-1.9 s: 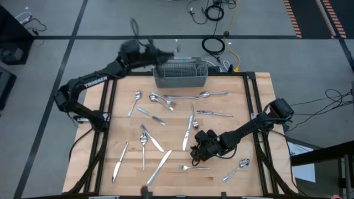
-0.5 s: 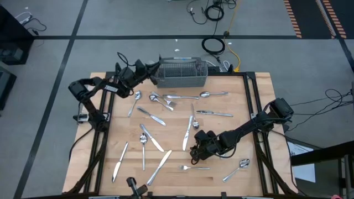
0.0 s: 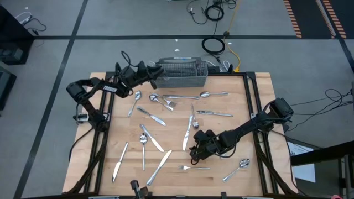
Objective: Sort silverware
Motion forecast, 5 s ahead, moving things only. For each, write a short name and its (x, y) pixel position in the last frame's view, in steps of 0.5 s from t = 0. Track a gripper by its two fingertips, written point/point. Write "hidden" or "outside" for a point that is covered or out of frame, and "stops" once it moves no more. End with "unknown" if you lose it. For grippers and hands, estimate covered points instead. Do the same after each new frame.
robot's left gripper: (162, 67)/(164, 69) (152, 58)/(153, 62) (153, 69)/(154, 73) (154, 72)/(155, 75) (154, 73)/(155, 76) (155, 77)/(156, 80) (155, 77)/(156, 80) (159, 86)/(159, 89) (168, 87)/(168, 87) (177, 88)/(177, 88) (176, 90)/(176, 90)
robot's right gripper: (189, 148)/(195, 141) (186, 119)/(192, 114) (190, 93)/(193, 85) (192, 95)/(192, 87) (191, 104)/(190, 95) (189, 96)/(189, 96) (188, 104)/(188, 104) (175, 92)/(175, 92) (203, 75)/(203, 75) (210, 76)/(210, 76) (212, 78)/(212, 78)

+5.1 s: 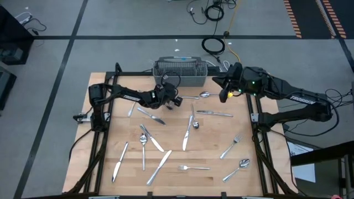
silver table knife: (181, 97) (185, 105) (188, 114) (189, 119) (189, 115) (189, 115) (189, 114) (189, 114) (189, 113) (197, 109) (213, 102)
silver table knife: (214, 113) (214, 113) (214, 114) (214, 115) (214, 116) (214, 116) (214, 116) (214, 115) (213, 114) (216, 115) (225, 116)
silver spoon: (195, 118) (196, 123) (198, 131) (200, 136) stops
silver table knife: (188, 133) (188, 133) (187, 135) (186, 140) stops
robot's left gripper: (176, 90)/(176, 90) (181, 98)/(181, 98) (183, 113)/(183, 113) (184, 118)/(184, 118) (184, 113)/(184, 113) (185, 112)/(185, 112) (185, 111)/(185, 111) (185, 110)/(185, 110) (185, 109)/(185, 109) (189, 106)/(189, 106) (183, 90)/(183, 90)
robot's right gripper: (212, 78)/(212, 78) (213, 79)/(213, 79) (214, 89)/(214, 89) (209, 117)/(209, 117) (202, 121)/(202, 121) (202, 118)/(202, 118) (201, 117)/(204, 112) (198, 117)/(201, 111) (203, 118)/(203, 117) (207, 115)/(207, 115) (211, 107)/(211, 107)

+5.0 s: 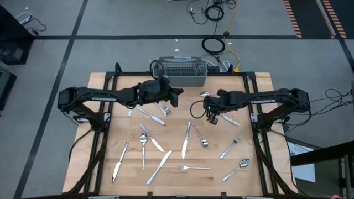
silver table knife: (213, 102) (210, 82) (203, 70) (199, 68) (196, 68) stops
robot's left gripper: (183, 90)/(183, 90) (177, 87)/(177, 87) (160, 70)/(160, 70) (158, 70)/(158, 71) (158, 70)/(158, 71) (158, 70)/(158, 71) (158, 70)/(158, 71) (158, 70)/(158, 70) (165, 79)/(165, 80) (174, 83)/(174, 84) (175, 84)/(175, 84)
robot's right gripper: (211, 107)/(211, 107) (213, 80)/(213, 80) (212, 65)/(212, 65) (213, 60)/(213, 60) (206, 59)/(206, 59) (202, 60)/(202, 60) (200, 63)/(197, 60) (202, 54)/(201, 48) (219, 98)/(220, 93) (227, 117)/(228, 113) (220, 114)/(221, 107)

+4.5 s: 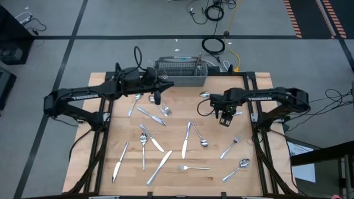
silver table knife: (225, 113) (224, 113) (224, 114) (223, 114) (213, 93) (203, 71) (194, 60) (189, 64) (186, 68) (181, 68) (181, 68)
robot's left gripper: (174, 83)/(174, 84) (175, 84)/(175, 84) (174, 84)/(174, 84) (174, 83)/(174, 83) (171, 82)/(171, 82) (169, 80)/(170, 80) (168, 75)/(168, 76) (168, 77)/(169, 77) (169, 80)/(169, 80) (169, 80)/(169, 81) (160, 90)/(160, 90)
robot's right gripper: (227, 117)/(228, 113) (220, 114)/(221, 107) (221, 116)/(222, 110) (219, 113)/(219, 113) (202, 103)/(202, 102) (190, 68)/(190, 68) (194, 55)/(194, 55) (188, 62)/(188, 62) (186, 67)/(187, 66) (185, 65)/(186, 64) (200, 98)/(200, 96)

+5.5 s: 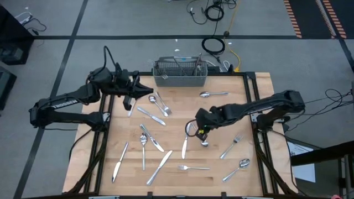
silver spoon: (200, 136) (200, 136) (200, 136) (204, 135) (203, 110) (204, 77) (202, 71) (198, 71) stops
robot's right gripper: (199, 127)/(200, 125) (196, 135)/(200, 130) (199, 138)/(203, 133) (203, 136)/(203, 136) (210, 106)/(210, 106) (219, 68)/(219, 68) (219, 59)/(219, 59) (212, 61)/(212, 61) (213, 65)/(213, 65) (210, 70)/(209, 69) (208, 68)/(205, 61)

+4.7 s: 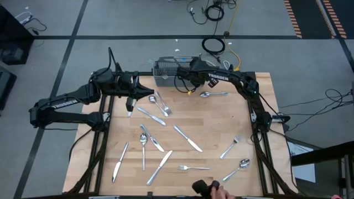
robot's left gripper: (154, 92)/(154, 92) (154, 95)/(154, 96) (166, 112)/(166, 112) (172, 128)/(172, 129) (168, 129)/(167, 131) (177, 126)/(175, 128) stops
robot's right gripper: (211, 71)/(208, 67) (209, 61)/(208, 53) (215, 76)/(219, 67) (207, 123)/(209, 113) (193, 141)/(196, 134) (190, 145)/(194, 138) (191, 148)/(195, 141) (191, 146)/(196, 139) (199, 140)/(204, 133) (199, 142)/(202, 134) (197, 144)/(200, 136)

